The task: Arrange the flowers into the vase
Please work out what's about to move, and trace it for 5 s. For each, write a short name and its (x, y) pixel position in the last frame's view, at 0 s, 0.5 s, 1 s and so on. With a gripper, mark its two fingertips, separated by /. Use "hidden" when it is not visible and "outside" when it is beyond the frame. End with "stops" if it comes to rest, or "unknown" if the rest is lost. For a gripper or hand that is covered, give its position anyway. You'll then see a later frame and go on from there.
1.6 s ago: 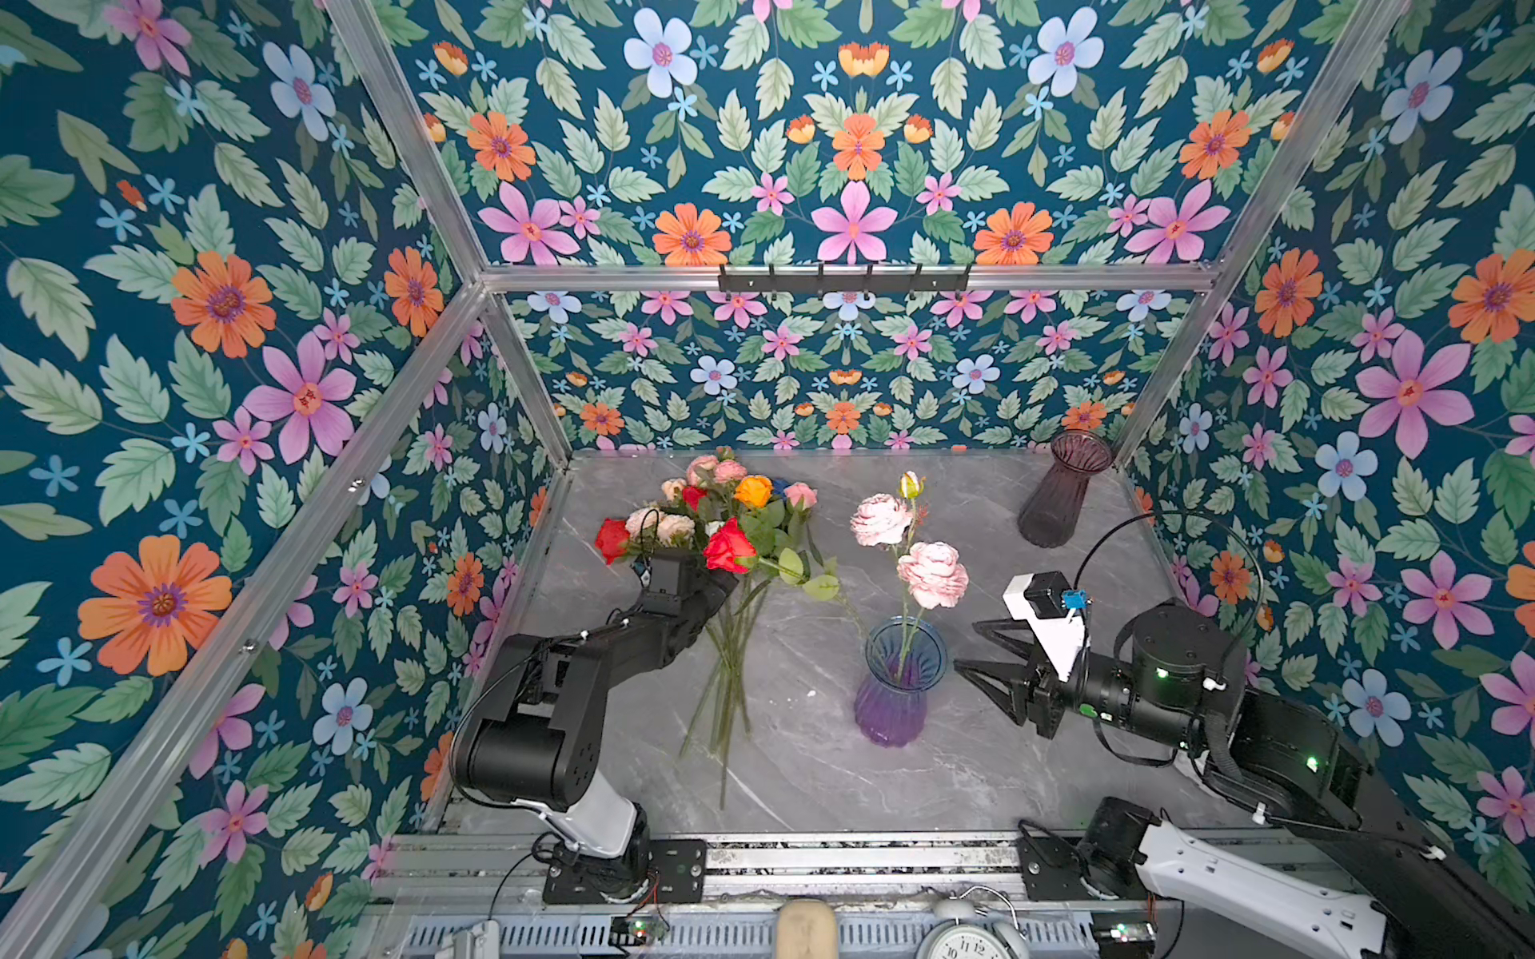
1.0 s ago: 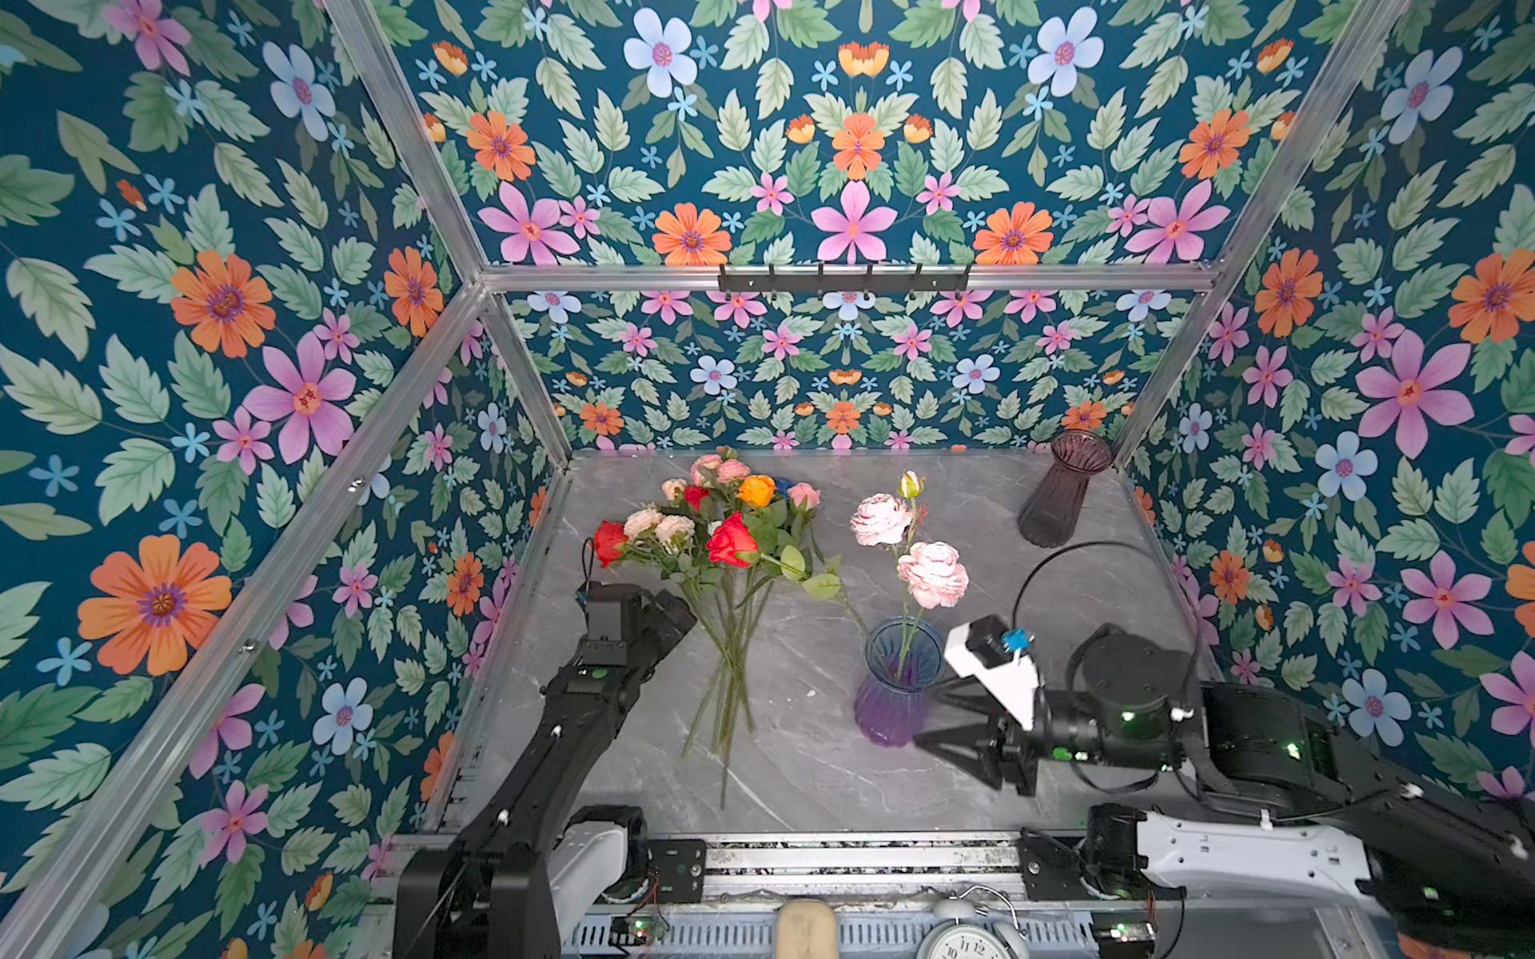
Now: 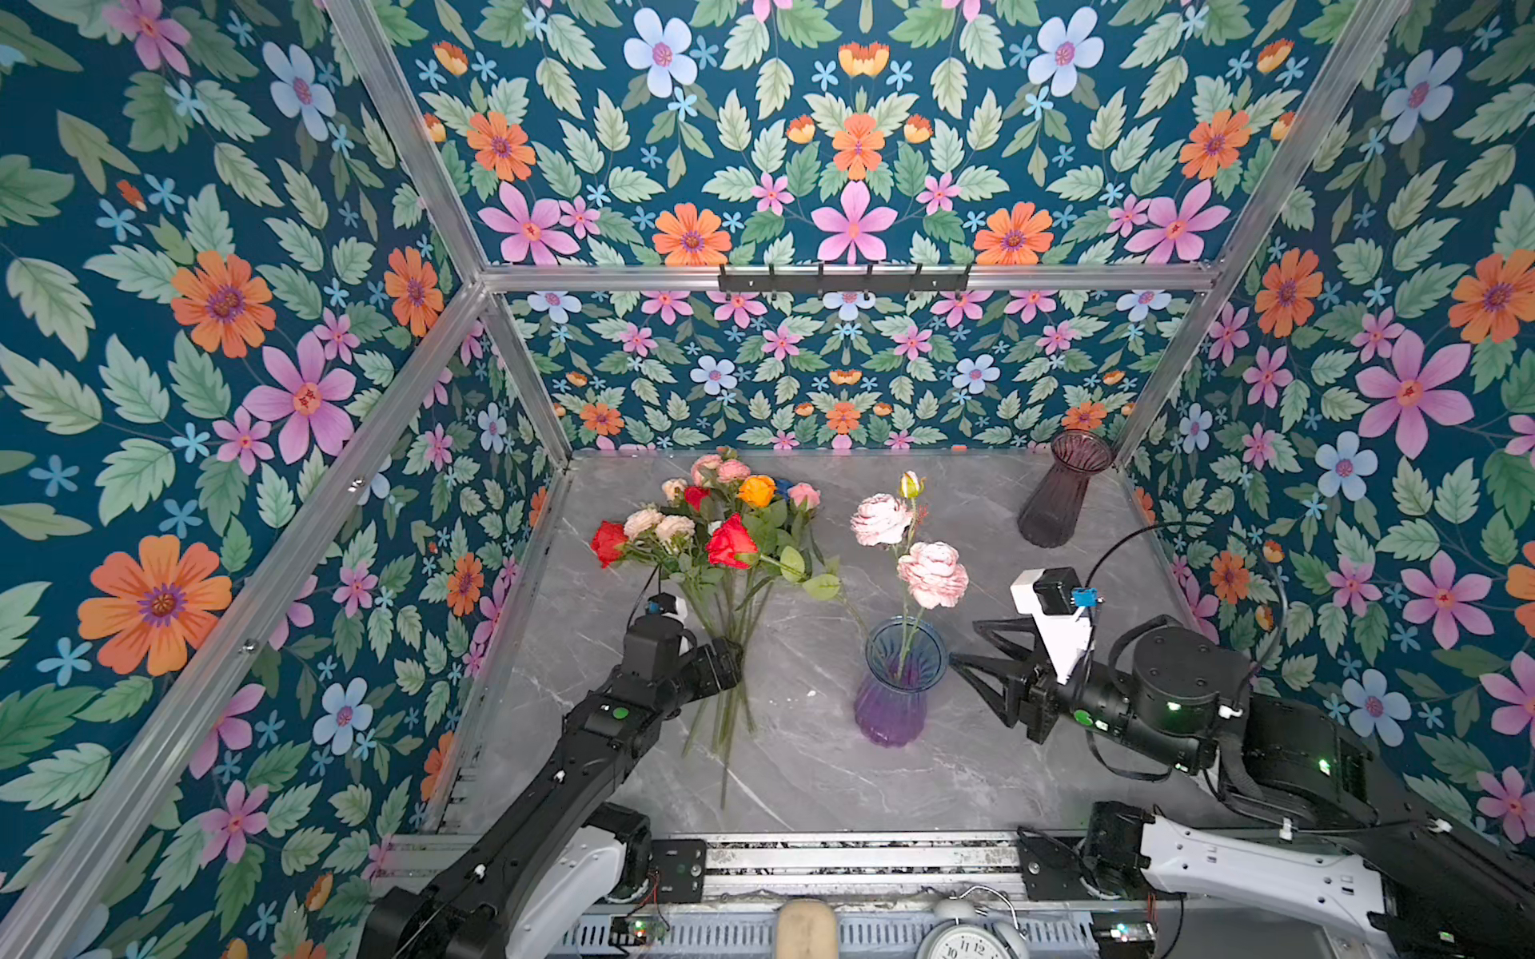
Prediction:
white rose: (724, 633) (726, 633) (728, 633) (728, 633) (725, 633) (724, 633) (724, 633) (721, 622) (713, 594) (634, 552) (460, 415)
robot's left gripper: (697, 666)/(744, 652) (723, 683)/(759, 678) (730, 681)/(743, 680) (740, 669)/(742, 669) (717, 630)/(733, 627) (728, 600)/(743, 598) (727, 602)/(738, 601) (730, 602)/(732, 602) (727, 560)/(729, 560) (650, 522)/(653, 522) (482, 448)/(485, 447)
robot's right gripper: (951, 656)/(977, 627) (940, 661)/(967, 634) (937, 676)/(963, 647) (949, 684)/(974, 654) (952, 686)/(978, 657) (963, 686)/(989, 655) (968, 690)/(995, 658) (969, 690)/(995, 658) (968, 691)/(995, 659) (979, 686)/(1007, 653) (955, 697)/(975, 657)

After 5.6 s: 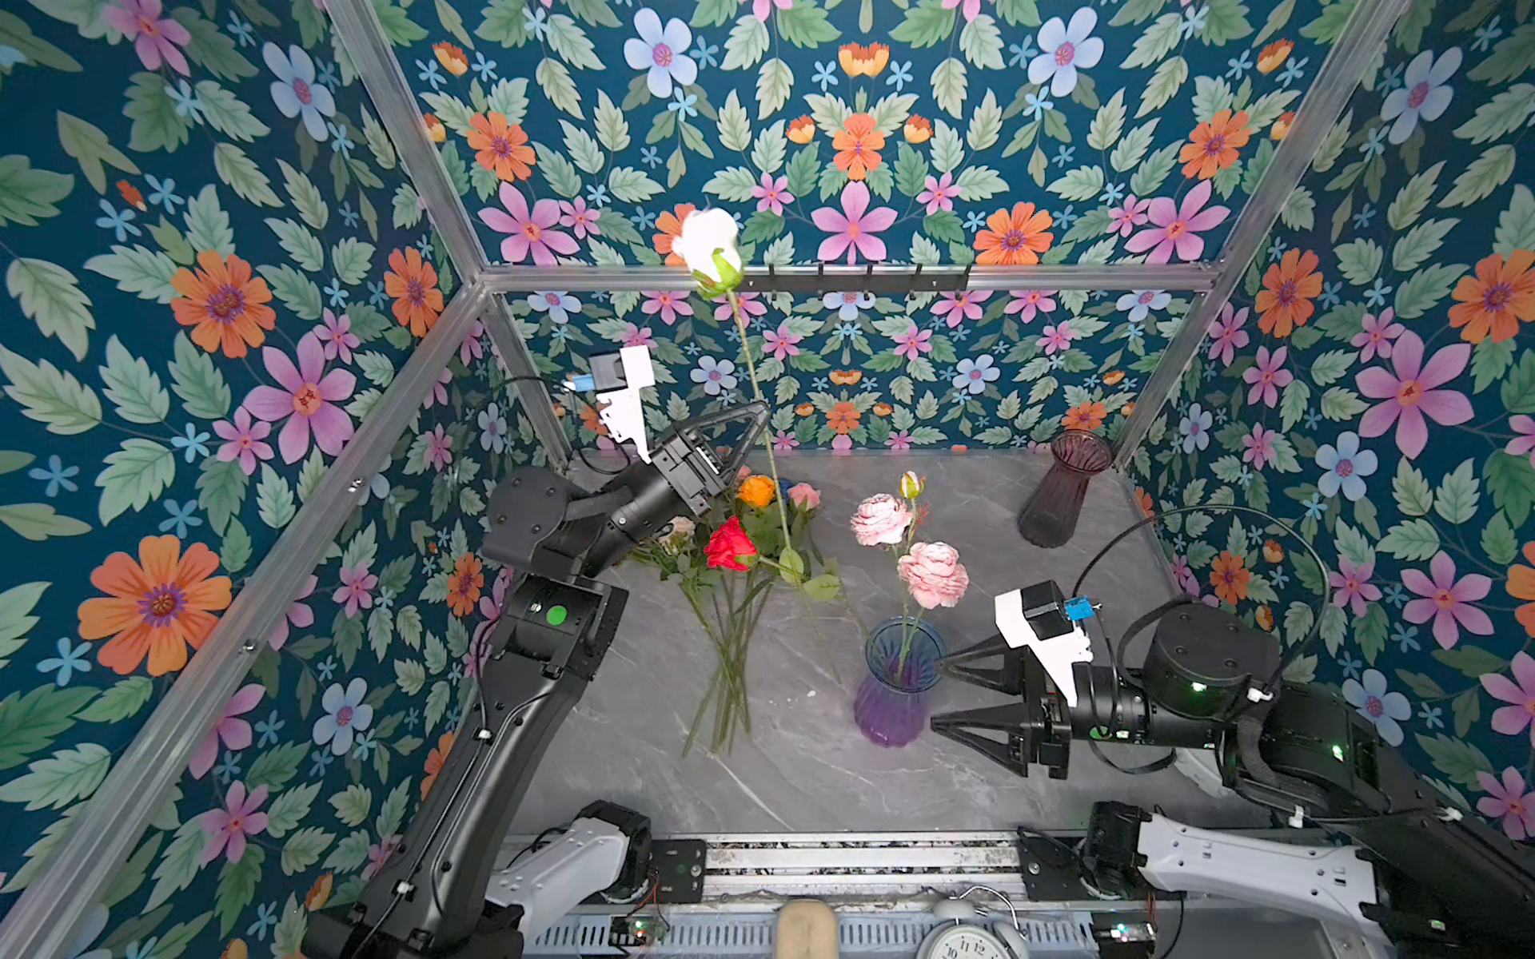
white rose: (751, 379) (824, 430) (856, 448) (874, 441) (894, 466) (913, 516) (927, 564) (923, 601) (907, 613) (871, 586) (858, 573)
robot's left gripper: (768, 407)/(768, 407) (855, 456)/(855, 456) (866, 455)/(867, 455) (865, 442)/(865, 443) (910, 429)/(911, 430) (908, 500)/(909, 502) (934, 592)/(935, 594) (935, 615)/(936, 617) (893, 554)/(917, 595) (864, 562)/(900, 598) (785, 569)/(820, 616)
robot's right gripper: (930, 716)/(935, 664) (900, 507)/(897, 487) (871, 503)/(863, 493) (949, 556)/(943, 538) (995, 604)/(1002, 584) (1009, 634)/(1017, 613) (1002, 646)/(1010, 626) (1002, 647)/(1010, 627) (1007, 640)/(1016, 620) (1000, 638)/(1009, 622) (987, 648)/(1007, 622)

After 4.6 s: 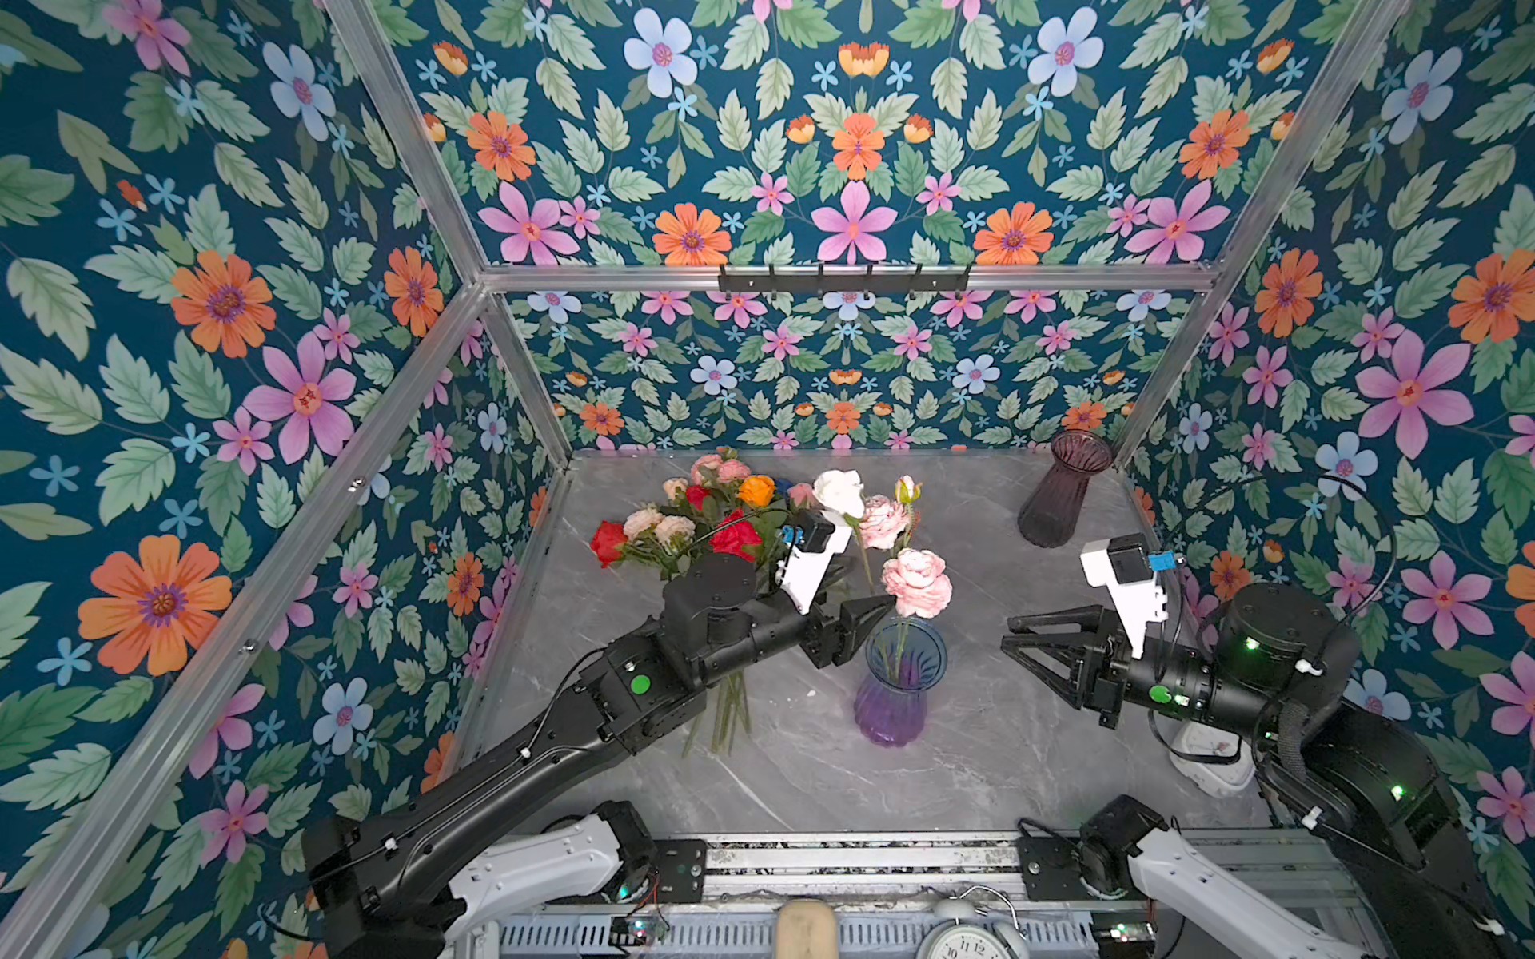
cream flower stem with two blooms and a bud: (681, 604) (681, 604) (681, 604) (681, 604) (681, 603) (666, 566) (655, 458) (686, 321) (960, 429) (1016, 440) (1017, 427)
robot's left gripper: (862, 565)/(898, 603) (751, 569)/(787, 609) (682, 654)/(733, 644) (699, 620)/(724, 610) (697, 613)/(703, 611) (698, 603)/(701, 601) (620, 497)/(623, 495) (725, 434)/(727, 435) (953, 544)/(955, 548) (972, 535)/(974, 539) (977, 533)/(979, 537)
robot's right gripper: (1003, 639)/(1012, 623) (982, 653)/(1010, 620) (958, 645)/(990, 632) (970, 649)/(1011, 644) (981, 647)/(1017, 641) (993, 651)/(1029, 645) (1000, 646)/(1035, 639) (981, 668)/(988, 644) (984, 591)/(976, 559) (986, 598)/(984, 573) (959, 583)/(960, 566)

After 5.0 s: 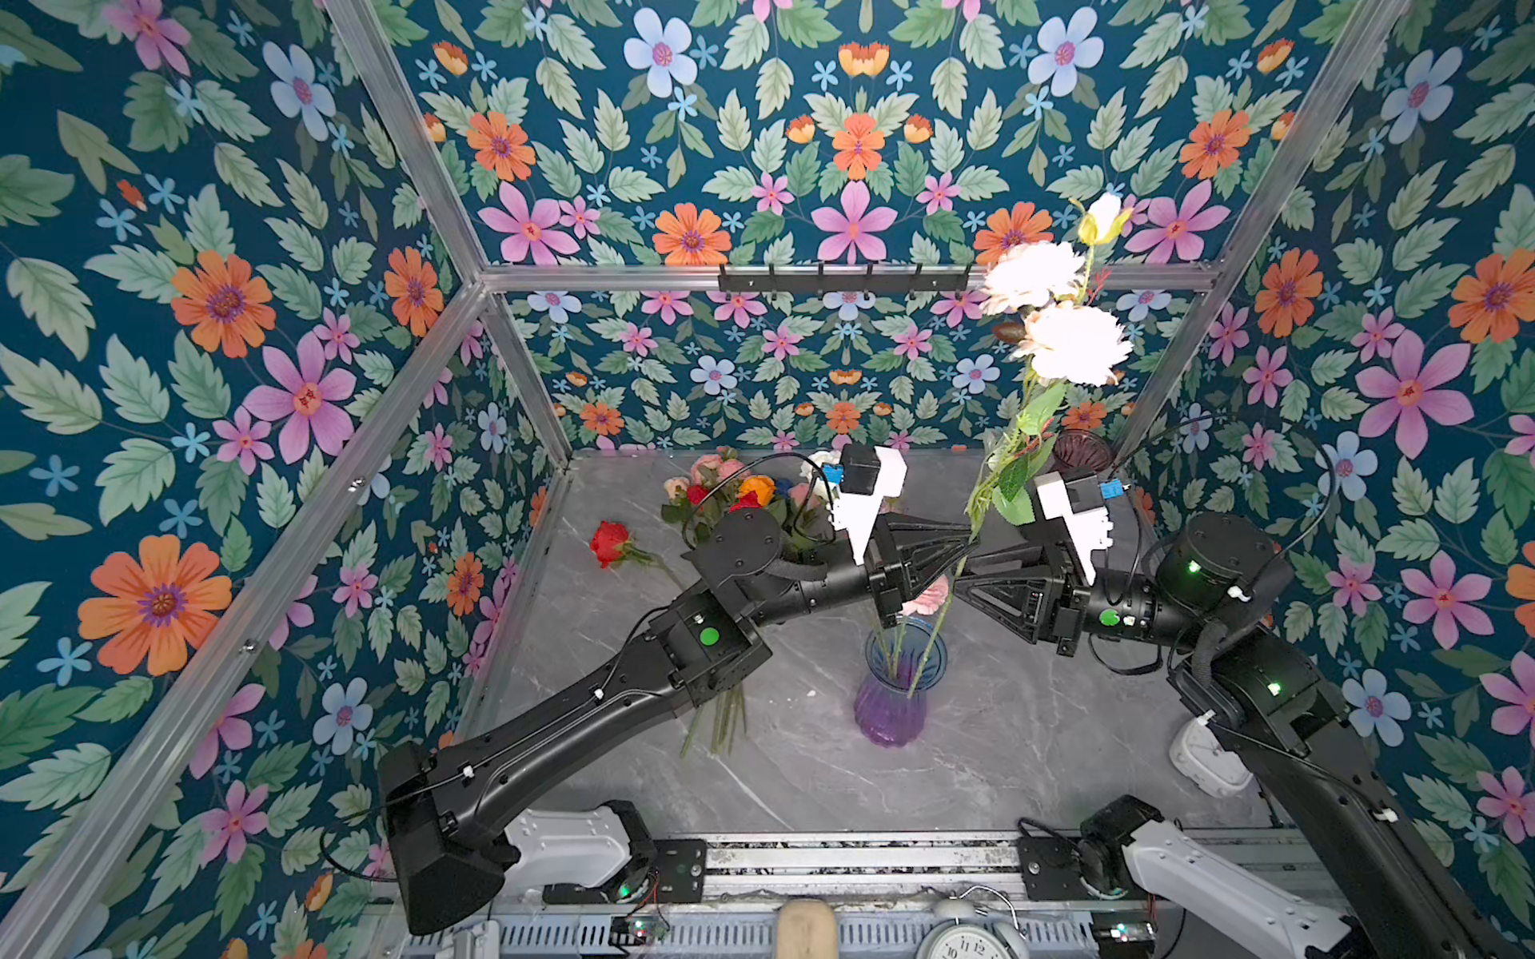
cream flower stem with two blooms and a bud: (1017, 427) (1010, 427) (1026, 465) (1012, 485) (992, 500) (978, 522) (966, 545) (955, 560) (931, 553) stops
robot's left gripper: (977, 533)/(979, 537) (975, 532)/(982, 547) (818, 546)/(870, 593) (714, 613)/(766, 617) (693, 626)/(743, 620) (716, 621)/(763, 616) (721, 616)/(766, 610) (715, 617)/(760, 611) (711, 624)/(752, 614) (696, 600)/(717, 592) (706, 575)/(720, 569)
robot's right gripper: (959, 583)/(960, 566) (958, 569)/(958, 567) (976, 590)/(977, 587) (982, 554)/(984, 551) (944, 592)/(945, 590) (935, 630)/(935, 628) (924, 638)/(927, 633) (921, 648)/(938, 621) (938, 658)/(970, 618) (960, 687)/(993, 663) (972, 699)/(1007, 673)

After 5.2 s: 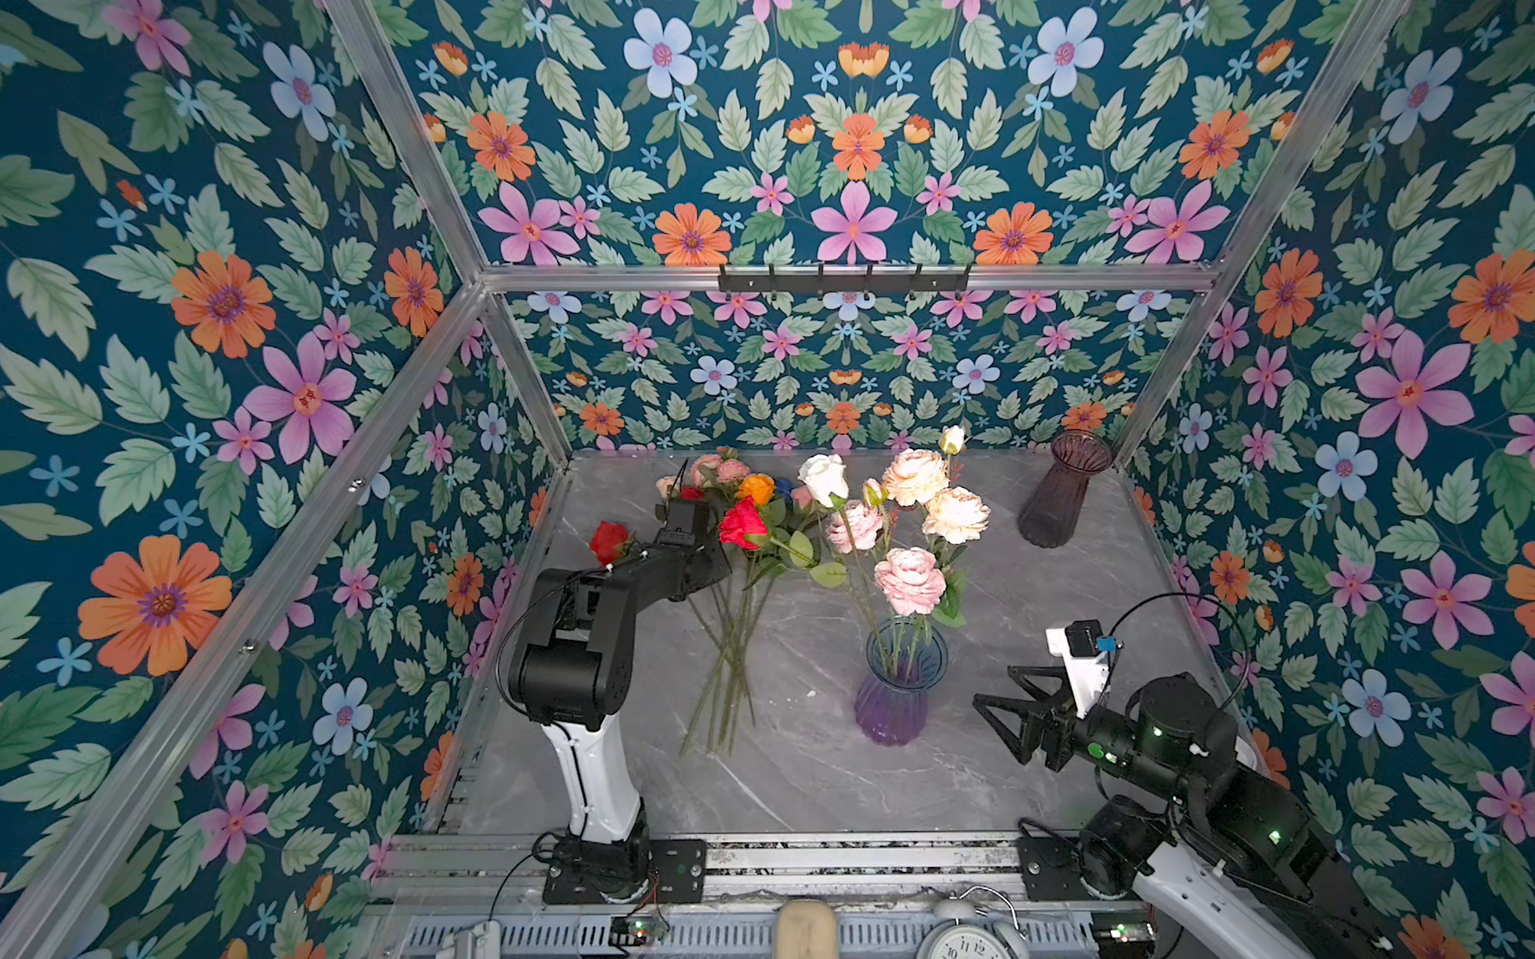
pale yellow rose: (707, 595) (703, 590) (703, 590) (703, 590) (703, 590) (676, 494) (700, 451) (797, 451) (882, 461) (912, 511) (943, 562)
robot's left gripper: (704, 570)/(713, 566) (700, 564)/(704, 562) (691, 547)/(703, 542) (694, 569)/(708, 564) (700, 567)/(701, 566) (679, 490)/(681, 490) (652, 435)/(654, 435) (805, 492)/(806, 494) (897, 528)/(898, 531) (920, 552)/(921, 555) (930, 616)/(931, 619)

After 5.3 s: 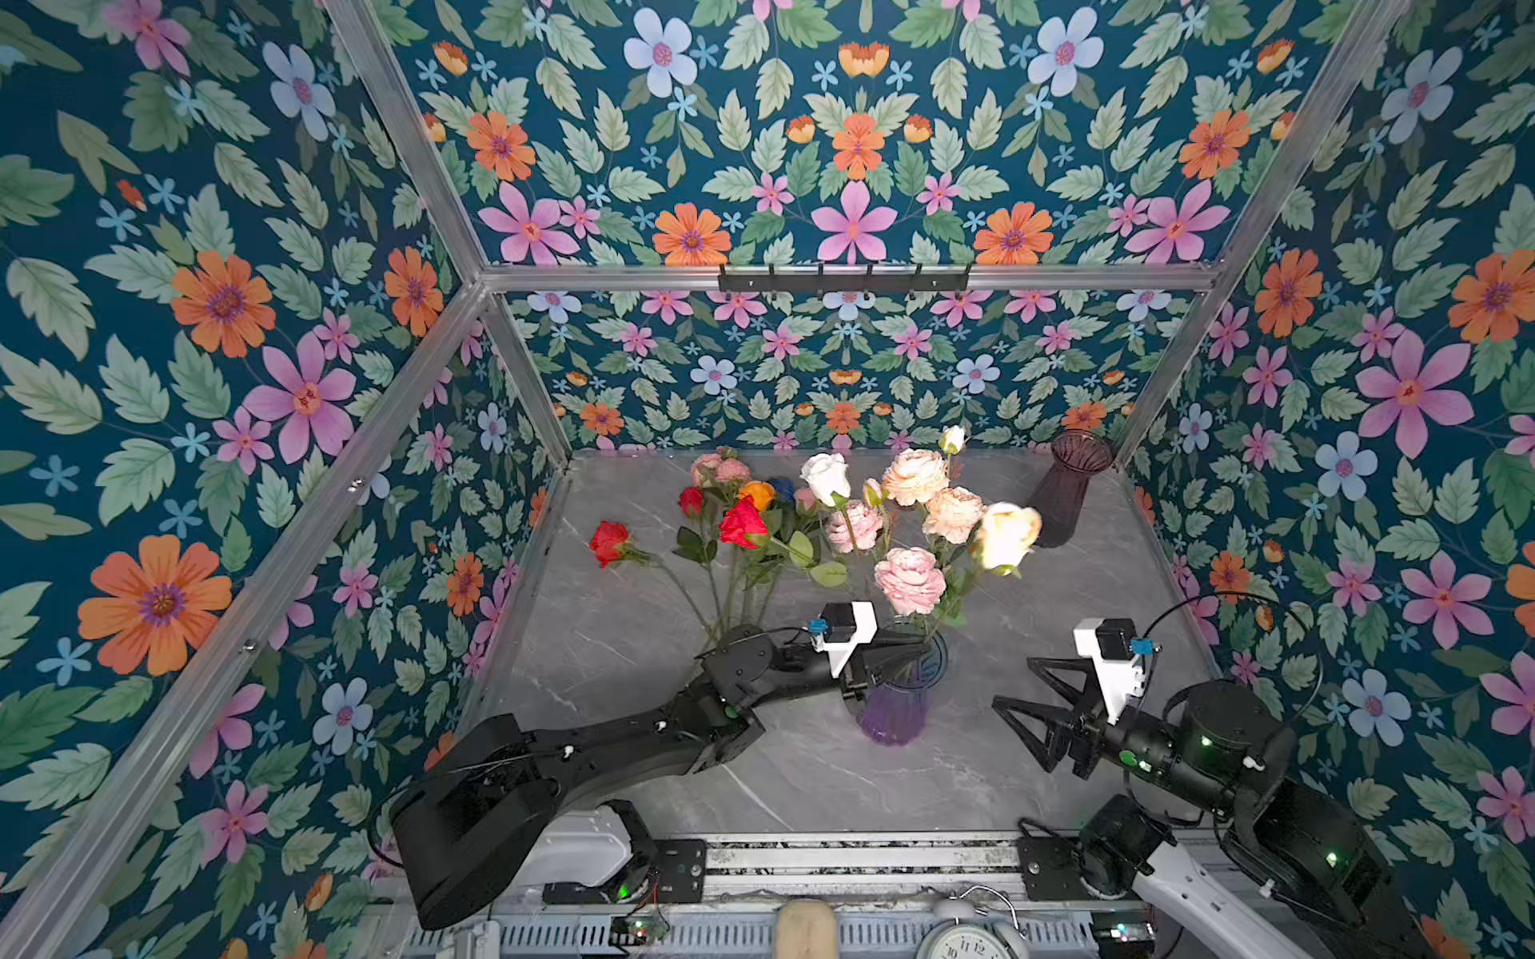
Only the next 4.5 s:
pale yellow rose: (962, 592) (876, 650) (871, 659) (887, 655) (898, 666) (896, 695) (881, 693) (866, 690) stops
robot's left gripper: (927, 638)/(929, 646) (887, 605)/(908, 654) (878, 612)/(903, 664) (874, 574)/(908, 628) (889, 579)/(920, 649) (771, 560)/(828, 608) (597, 547)/(667, 537) (626, 579)/(659, 559) (733, 597)/(755, 593) (714, 588)/(731, 587)

